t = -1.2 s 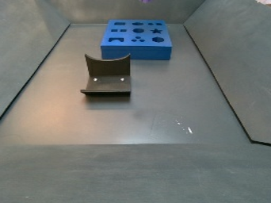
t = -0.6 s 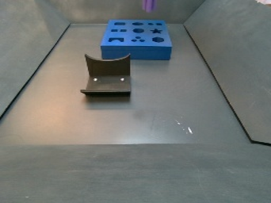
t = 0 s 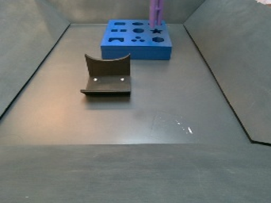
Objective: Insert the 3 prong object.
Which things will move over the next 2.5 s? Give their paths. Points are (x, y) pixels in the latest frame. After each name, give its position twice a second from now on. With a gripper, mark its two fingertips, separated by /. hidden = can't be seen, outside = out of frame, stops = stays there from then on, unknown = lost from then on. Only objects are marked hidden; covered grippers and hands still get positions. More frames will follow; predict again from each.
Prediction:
purple three-prong peg: (156, 12) (150, 17) (142, 19) (140, 20) stops
robot gripper: outside outside (148, 3)/(134, 1) (147, 4)/(133, 2) (146, 7)/(132, 4) (145, 9)/(131, 6)

